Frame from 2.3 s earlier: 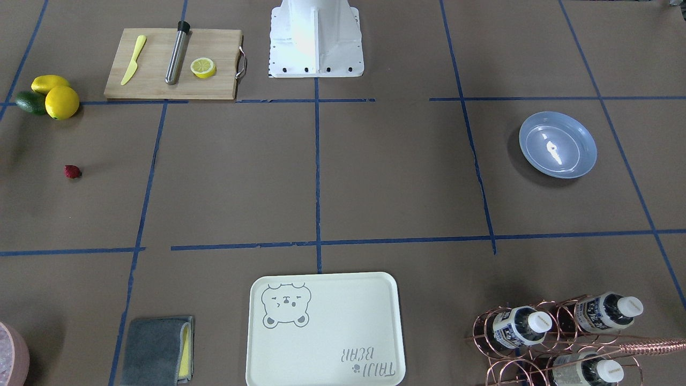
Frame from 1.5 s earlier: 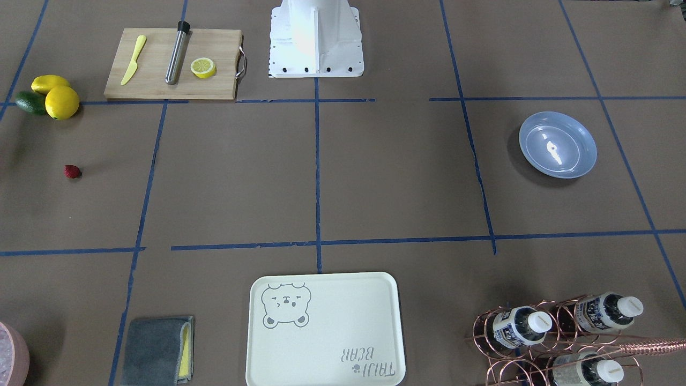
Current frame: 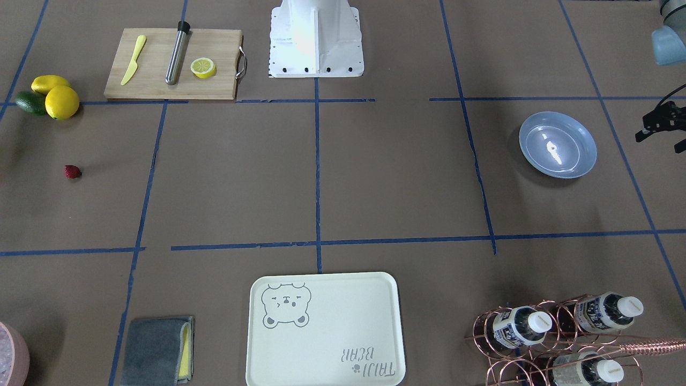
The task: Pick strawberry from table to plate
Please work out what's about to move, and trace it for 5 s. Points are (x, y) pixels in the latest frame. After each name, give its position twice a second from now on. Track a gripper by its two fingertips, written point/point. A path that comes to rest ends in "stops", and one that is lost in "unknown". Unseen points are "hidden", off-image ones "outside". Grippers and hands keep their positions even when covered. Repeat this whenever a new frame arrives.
blue plate: (557, 145) (557, 145) (556, 144) (555, 144) (522, 145) (459, 148) (397, 151) (353, 163) (318, 174) stops
robot's left gripper: (672, 150)/(636, 139) (632, 156)/(599, 147) (608, 158)/(580, 148) (595, 157)/(580, 151) (582, 153)/(580, 152) (553, 151)/(551, 151) (445, 152)/(444, 152) (374, 162)/(372, 162) (355, 165)/(353, 165) (356, 166)/(353, 166) (363, 159)/(349, 160)

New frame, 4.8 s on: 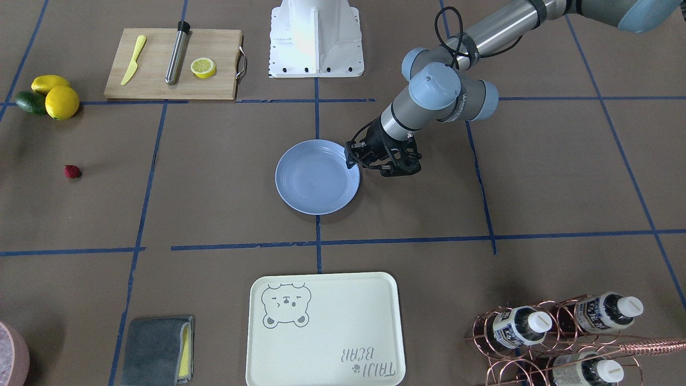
red strawberry: (72, 172) (72, 172) (72, 172) (72, 172) (72, 172) (80, 170) (99, 170) (204, 164) (281, 164) (319, 172) (317, 175)
robot's left gripper: (360, 163)/(349, 164) (371, 158)/(356, 159) (412, 163)/(398, 162) (426, 165)/(411, 164) (426, 165)/(411, 163) (427, 164)/(411, 163) (432, 161)/(416, 159) (487, 154)/(472, 151) (531, 151)/(515, 148) (538, 150)/(520, 147) (538, 150)/(520, 146)
robot's right gripper: outside (32, 153)/outside (80, 165)/(44, 169) (92, 168)/(56, 170) (92, 170)/(61, 173) (87, 172)/(74, 174) (111, 172)/(98, 174) (205, 172)/(193, 174) (308, 166)/(296, 165) (329, 176)/(317, 175) (326, 182)/(314, 180)

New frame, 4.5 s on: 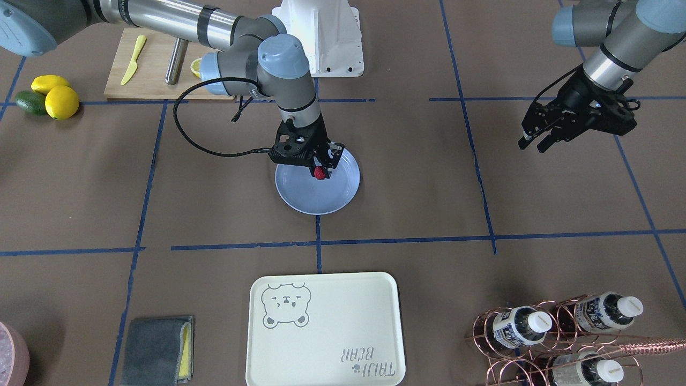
robot's left gripper: (538, 150)/(520, 147) (538, 150)/(520, 146) (538, 150)/(519, 146) (538, 150)/(519, 146) (538, 150)/(518, 146) (546, 149)/(525, 144) (609, 140)/(586, 132) outside/(683, 130) outside outside outside
robot's right gripper: (329, 176)/(317, 175) (326, 182)/(314, 180) (324, 182)/(312, 180) (324, 182)/(312, 180) (335, 180)/(302, 175) (300, 174)/(265, 170) (147, 173)/(107, 174) outside outside stops

